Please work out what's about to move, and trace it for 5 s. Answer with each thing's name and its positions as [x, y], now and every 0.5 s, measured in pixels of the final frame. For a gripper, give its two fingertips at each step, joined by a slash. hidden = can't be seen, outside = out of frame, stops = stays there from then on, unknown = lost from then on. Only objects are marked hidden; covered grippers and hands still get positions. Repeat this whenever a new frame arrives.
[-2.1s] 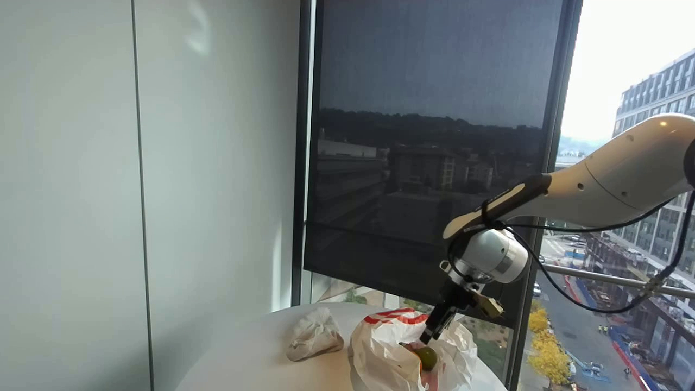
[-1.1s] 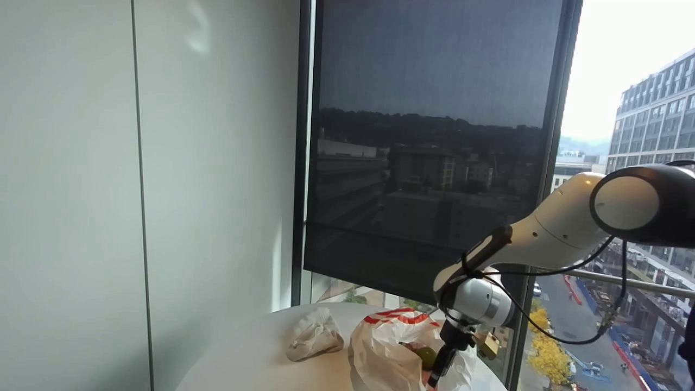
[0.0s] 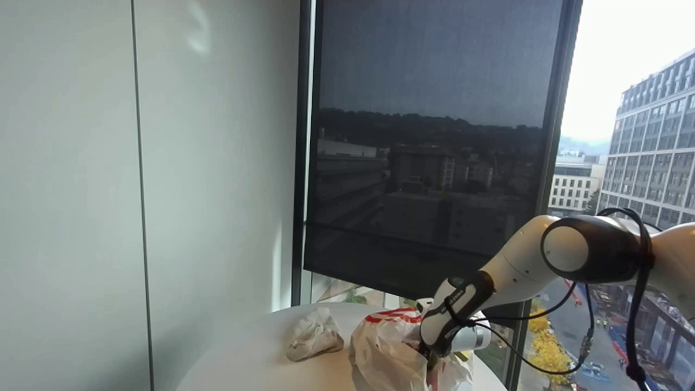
gripper: [420, 348]/[416, 369] [415, 352]/[412, 369] [421, 343]/[418, 361] [444, 349]/[443, 367] [444, 377]/outside outside outside outside [415, 369]/[416, 390] [483, 358]/[483, 378] [461, 372]/outside

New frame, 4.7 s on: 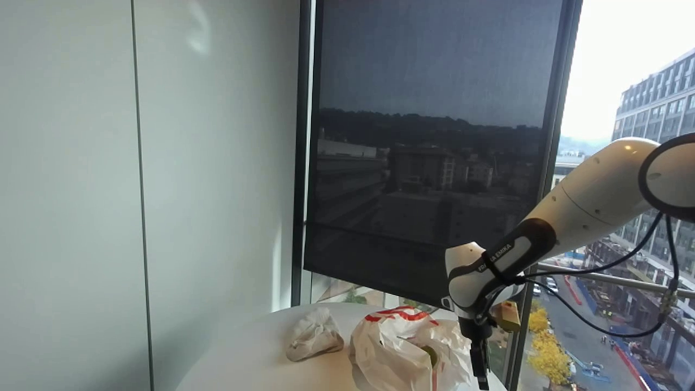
white plastic bag with red print: [412, 354] [412, 354] [412, 354] [410, 354] [411, 354] [411, 353] [408, 352] [406, 352] [403, 351] [399, 351] [396, 351]
gripper: [486, 366]/[485, 386] [448, 363]/[442, 384] [437, 351]/[428, 370] [429, 347]/[420, 366] [434, 344]/[426, 365] [434, 348]/[426, 370] [426, 352]/[423, 363] [423, 349]/[416, 366] [420, 346]/[410, 366] [416, 349]/[408, 364] [414, 350]/[406, 364]

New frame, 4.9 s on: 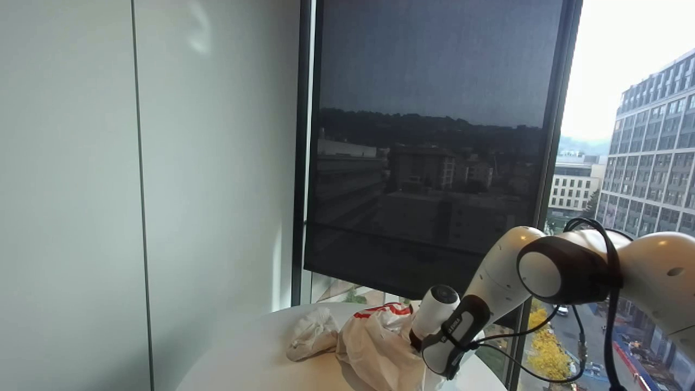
white plastic bag with red print: [396, 351] [394, 351] [393, 351] [392, 351] [389, 350] stops
gripper: [414, 350]/[407, 363] [407, 350]/[395, 369] [405, 347]/[391, 362] [407, 352]/[390, 364] [401, 352]/[385, 365] [398, 346]/[382, 361] [392, 348]/[381, 361] [383, 360]/[379, 363] [394, 375]/[393, 376] [408, 382]/[407, 383] [402, 378]/[395, 383]

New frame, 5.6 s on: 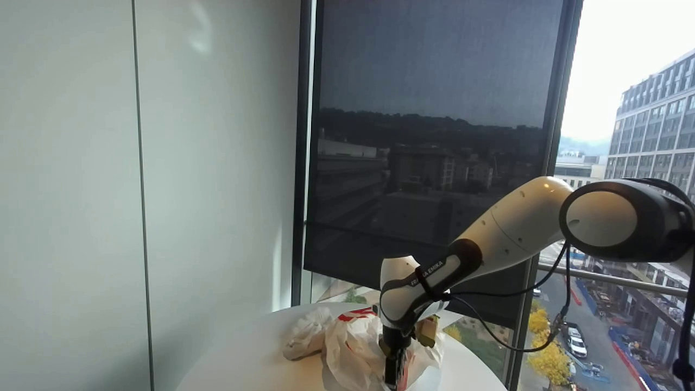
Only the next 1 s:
gripper: [400, 373]/outside [409, 350]/[407, 376] [421, 333]/[419, 358]

